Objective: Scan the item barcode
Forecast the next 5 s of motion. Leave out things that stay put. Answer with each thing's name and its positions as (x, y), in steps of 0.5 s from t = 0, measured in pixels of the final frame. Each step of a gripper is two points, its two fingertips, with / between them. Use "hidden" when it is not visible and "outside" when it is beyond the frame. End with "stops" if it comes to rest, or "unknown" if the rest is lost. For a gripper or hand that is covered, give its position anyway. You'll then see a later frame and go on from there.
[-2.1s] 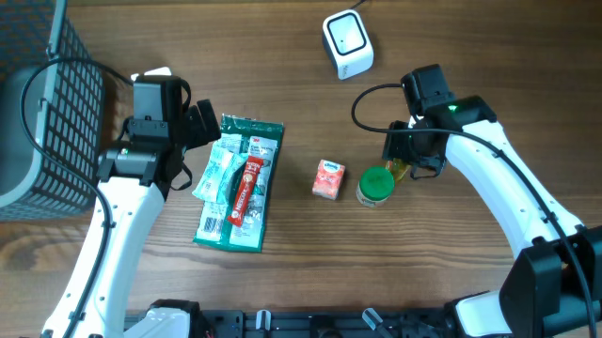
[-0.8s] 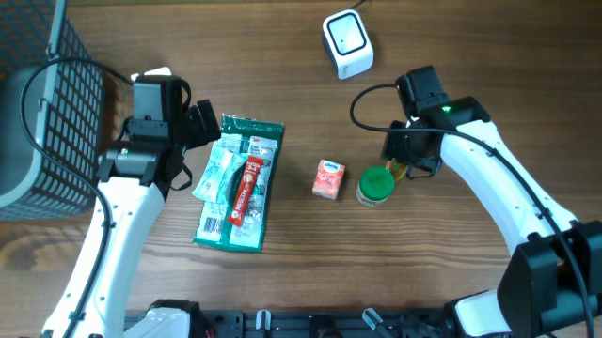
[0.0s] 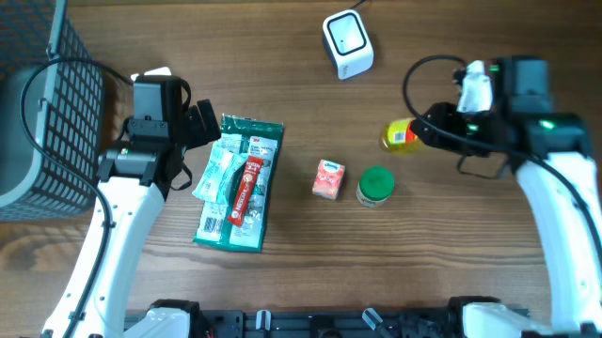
yellow oil bottle: (406, 134) (381, 140) (376, 144) (372, 148) (371, 151) (360, 154) (352, 149) (355, 80) hidden (363, 17) (406, 52)
robot's right gripper: (412, 126)/(428, 130) (387, 136)/(392, 135) (386, 140)/(391, 139) (387, 141)/(392, 140) (386, 142)/(392, 142) (369, 151)/(376, 148) (366, 150)/(374, 147) (367, 65)/(380, 57) (332, 21)/(349, 8) (347, 23)/(361, 11) (347, 34)/(360, 22)

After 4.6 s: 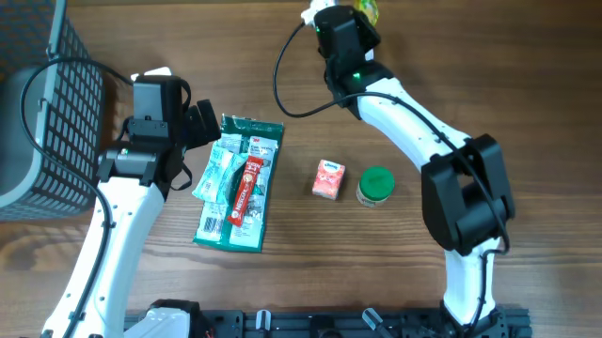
yellow oil bottle: (363, 17) (417, 60) (471, 104) (492, 130) (492, 144) (491, 155) stops
robot's right gripper: (346, 27)/(360, 16) (348, 34)/(361, 23) (441, 69)/(465, 65) (493, 142)/(511, 149) (475, 143)/(511, 152) (503, 96)/(552, 109) (412, 107)/(457, 128) (369, 139)/(401, 178) (363, 160)/(383, 203) (371, 160)/(388, 203) (373, 161)/(388, 201)

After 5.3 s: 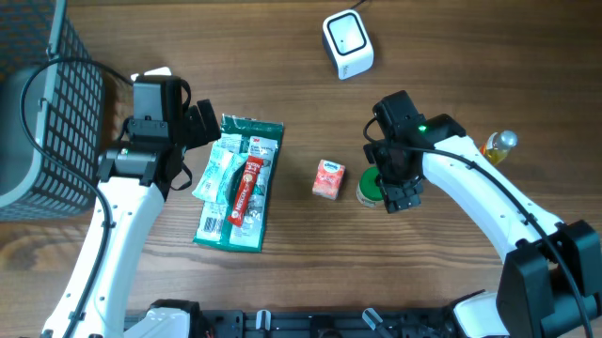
small jar with green lid: (375, 186) (375, 186) (375, 186) (375, 186) (373, 180) (373, 170) (375, 167) (376, 170) (379, 177) stops
robot's right gripper: (373, 164)/(388, 203) (373, 163)/(388, 202) (373, 163)/(388, 203) (369, 169)/(386, 201) (364, 167)/(385, 192) (358, 160)/(389, 157) (350, 155)/(392, 155) (360, 159)/(387, 159) (363, 181)/(396, 177) (360, 160)/(402, 161) (362, 178)/(401, 181)

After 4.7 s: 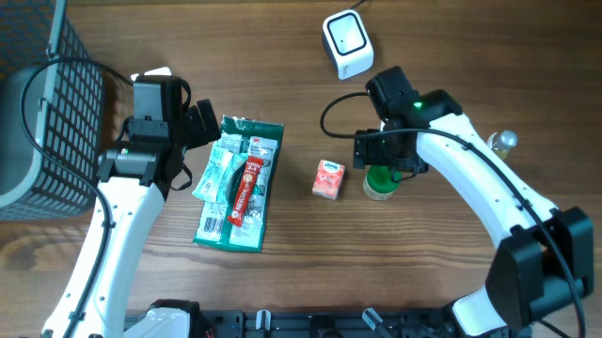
small jar with green lid: (381, 181) (379, 180) (377, 178) (373, 178) (356, 176) (335, 175) (352, 177) (364, 134) (368, 92) hidden hidden
robot's right gripper: (361, 161)/(402, 164) (364, 182)/(398, 184) (359, 178)/(390, 185) (360, 180)/(386, 187) (334, 173)/(357, 188) (313, 165)/(330, 190) (339, 170)/(361, 189) (344, 167)/(370, 179) (356, 49)/(386, 58) (335, 8)/(361, 12) (331, 2)/(355, 8)

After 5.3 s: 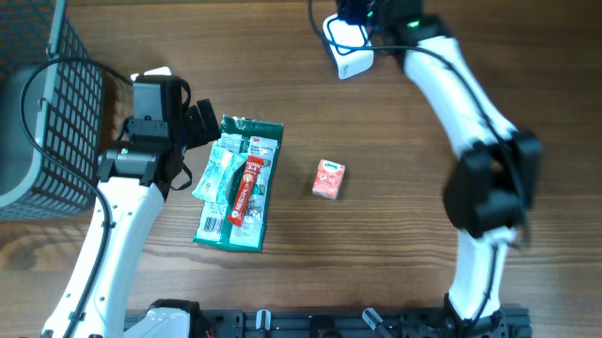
small jar with green lid: hidden hidden (445, 185) (439, 192) (438, 190) (445, 193) (459, 200) (467, 201) hidden hidden (489, 197)
robot's right gripper: outside (492, 88)/(536, 97) (428, 186)/(459, 194) (417, 191)/(455, 202) (423, 131)/(433, 133) (397, 168)/(401, 169) (439, 194)/(451, 194) (429, 193)/(440, 195) (453, 196)/(463, 198) (354, 153)/(358, 155) (327, 175)/(328, 175)

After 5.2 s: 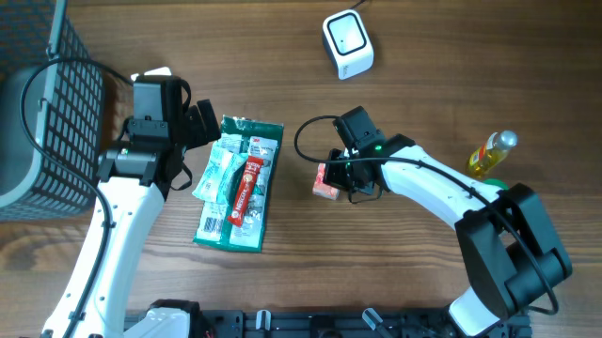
small red tissue pack: (328, 180) (336, 177) (336, 176) (341, 177) (345, 178) (347, 178) (339, 177) stops
robot's right gripper: (331, 180)/(331, 180) (337, 173)/(337, 173) (338, 172)/(338, 172) (349, 177)/(349, 177) (360, 179)/(360, 179) (361, 178)/(362, 178) (363, 179)/(363, 179) (353, 170)/(353, 170) (352, 174)/(352, 174) stops

